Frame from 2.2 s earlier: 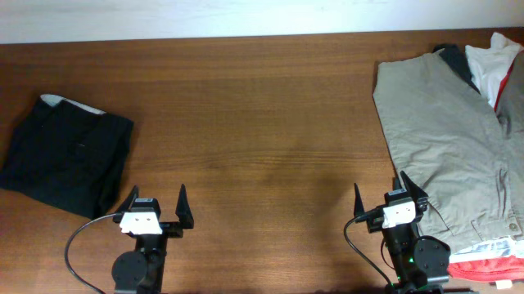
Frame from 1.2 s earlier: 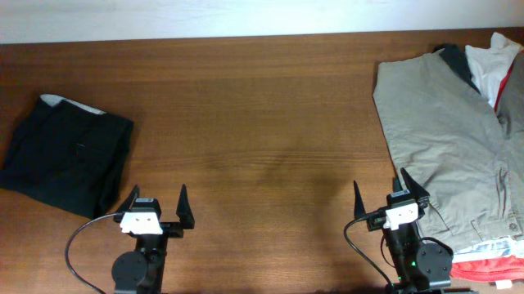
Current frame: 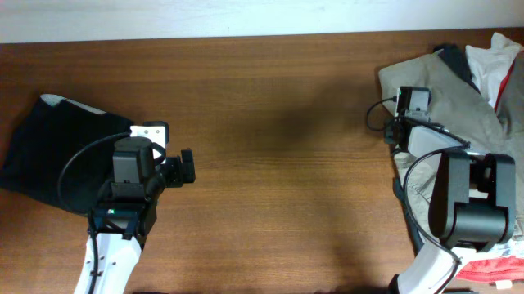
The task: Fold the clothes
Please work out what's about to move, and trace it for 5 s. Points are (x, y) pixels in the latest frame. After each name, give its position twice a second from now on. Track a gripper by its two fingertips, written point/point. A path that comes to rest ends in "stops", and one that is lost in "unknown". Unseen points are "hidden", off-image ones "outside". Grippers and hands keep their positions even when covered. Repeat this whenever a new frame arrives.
olive green shorts: (461, 151) (401, 123) (358, 122) (321, 127) (190, 152) (189, 152) (188, 152) (218, 163) (232, 167) (236, 166) (253, 158)
robot's left gripper: (146, 153)/(188, 152) (145, 132)/(189, 131) (273, 175)/(302, 171) (237, 152)/(237, 152) (152, 188)/(180, 165) (174, 207)/(205, 189) (174, 203)/(205, 185) (174, 198)/(202, 183) (171, 186)/(199, 171) stops
robot's right gripper: (405, 127)/(406, 127) (286, 78)/(325, 69) (392, 104)/(436, 109) (390, 106)/(434, 110) (331, 123)/(366, 121) (349, 177)/(349, 177) (317, 148)/(340, 146) (370, 175)/(398, 173) (245, 120)/(263, 111) (249, 118)/(265, 113) (240, 133)/(255, 120)

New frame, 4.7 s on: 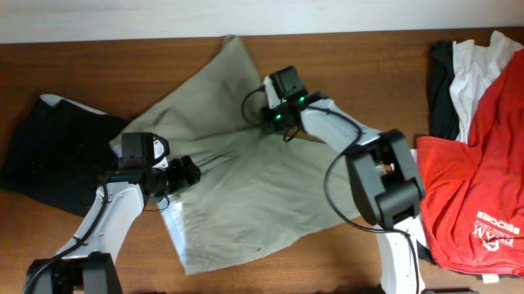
olive green shorts: (239, 165) (262, 153) (263, 150) (263, 150) (263, 150) (262, 151) (262, 150) (262, 150) (267, 149) (266, 149) (278, 142)
robot's left gripper: (171, 186)/(199, 171) (171, 185)/(199, 171) (171, 185)/(199, 171) (171, 185)/(199, 171) (171, 185)/(199, 171) (171, 185)/(199, 170) (170, 171)/(198, 157) stops
robot's right gripper: (270, 119)/(271, 119) (331, 86)/(362, 85) (286, 85)/(310, 82) (323, 68)/(343, 69) (278, 47)/(287, 38) (265, 87)/(270, 91) (318, 67)/(335, 68) (284, 66)/(300, 62) (311, 57)/(319, 56) (292, 88)/(293, 88) (395, 80)/(411, 84)

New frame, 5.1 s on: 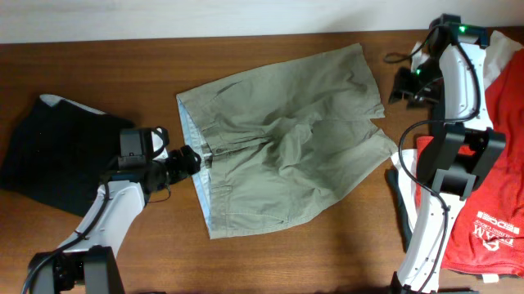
olive green shorts: (281, 140) (280, 139) (264, 139) (237, 139) (237, 139) (258, 137) (258, 139) (258, 127) (254, 128) (283, 136) (278, 146)
robot's left gripper: (172, 171)/(199, 157) (216, 161)/(233, 158) (164, 155)/(183, 148) (136, 202)/(172, 185) (152, 219)/(184, 200) (168, 217)/(192, 200) (181, 220)/(181, 220) (155, 163)/(155, 163) (138, 168)/(163, 140) (163, 180)/(191, 158) (193, 165)/(193, 165)
robot's right gripper: (389, 100)/(406, 105) (387, 116)/(404, 123) (378, 124)/(394, 130) (393, 146)/(412, 155) (319, 179)/(333, 184) (378, 185)/(378, 185) (395, 176)/(395, 176) (369, 52)/(369, 52) (318, 88)/(332, 87) (369, 146)/(382, 148) (318, 150)/(323, 150)

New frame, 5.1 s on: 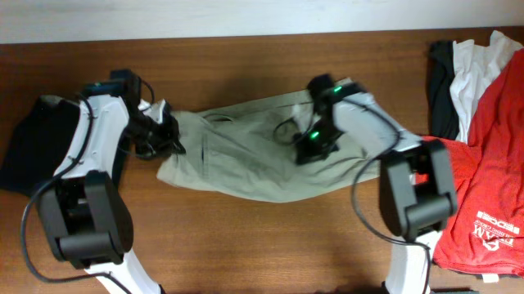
olive green shorts: (274, 147) (268, 154) (279, 161) (274, 163) (285, 178) (304, 193) (228, 161) (94, 111) (64, 131) (62, 130) (49, 126)
folded black garment: (67, 156) (67, 156) (67, 156) (67, 156) (67, 156) (67, 156) (66, 157) (61, 160) (46, 177) stops
robot's left gripper: (186, 156)/(186, 156) (173, 136)/(173, 136) (285, 127)/(308, 131) (221, 119)/(251, 116) (218, 122)/(249, 119) (240, 129)/(272, 128) (269, 151)/(269, 151) (25, 109)/(25, 109) outside/(24, 125) (38, 179)/(61, 145) (5, 112)/(5, 112)
robot's right gripper: (302, 160)/(306, 160) (293, 139)/(302, 136) (342, 173)/(351, 173) (314, 157)/(339, 156) (317, 176)/(317, 176) (348, 206)/(352, 207) (370, 195)/(388, 201) (378, 164)/(403, 172) (373, 160)/(408, 171) stops

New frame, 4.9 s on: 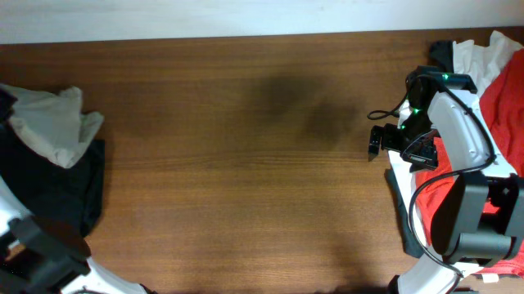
olive green shorts: (47, 123) (59, 149) (67, 167) (70, 167) (56, 140) (59, 145) stops
folded black garment: (46, 177) (46, 177) (46, 180) (46, 180) (43, 165) stops
robot's left gripper: (15, 110)/(15, 110) (29, 159)/(32, 155) outside/(8, 154) (19, 172)/(27, 161) outside (43, 110)/(78, 91) (134, 170)/(175, 164) (101, 194)/(156, 191) (102, 195)/(156, 192) (103, 195)/(156, 192) (116, 208)/(168, 208)
robot's right gripper: (371, 160)/(410, 171) (371, 160)/(410, 171) (371, 159)/(410, 170) (371, 160)/(410, 171) (370, 158)/(409, 169) (370, 155)/(409, 166) (364, 168)/(402, 175) (392, 184)/(442, 182) (363, 186)/(408, 174) (360, 182)/(404, 175) (361, 182)/(404, 175)

